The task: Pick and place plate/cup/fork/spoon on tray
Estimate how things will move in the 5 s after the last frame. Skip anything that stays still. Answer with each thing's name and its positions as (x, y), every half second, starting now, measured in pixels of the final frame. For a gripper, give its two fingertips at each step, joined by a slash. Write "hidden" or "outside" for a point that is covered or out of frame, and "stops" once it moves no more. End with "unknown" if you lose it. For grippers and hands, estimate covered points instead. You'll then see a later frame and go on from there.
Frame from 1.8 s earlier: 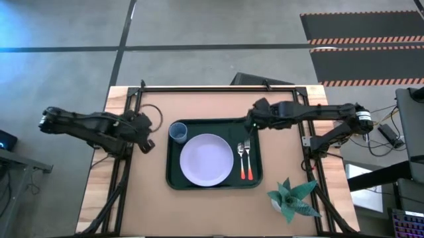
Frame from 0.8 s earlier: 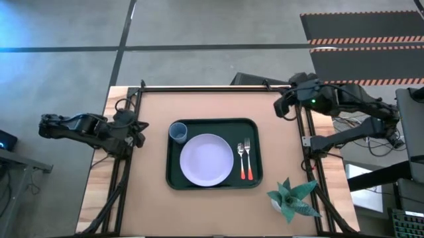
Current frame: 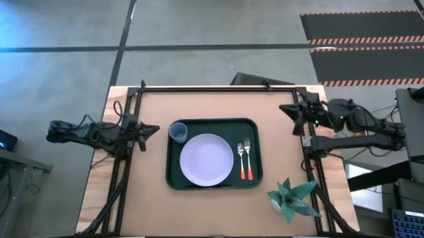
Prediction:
robot's left gripper: (160, 127)/(160, 127) (165, 147)/(165, 147) (163, 149)/(163, 149) (162, 151)/(162, 151) (164, 153)/(164, 153) (164, 153)/(164, 153) (164, 154)/(164, 154) (165, 154)/(165, 154) (166, 155)/(166, 155) (166, 153)/(166, 153) (168, 142)/(168, 142)
robot's right gripper: (277, 106)/(277, 106) (282, 118)/(282, 118) (282, 116)/(282, 116) (282, 129)/(282, 128) (278, 145)/(278, 145) (270, 142)/(270, 142) (267, 138)/(267, 138) stops

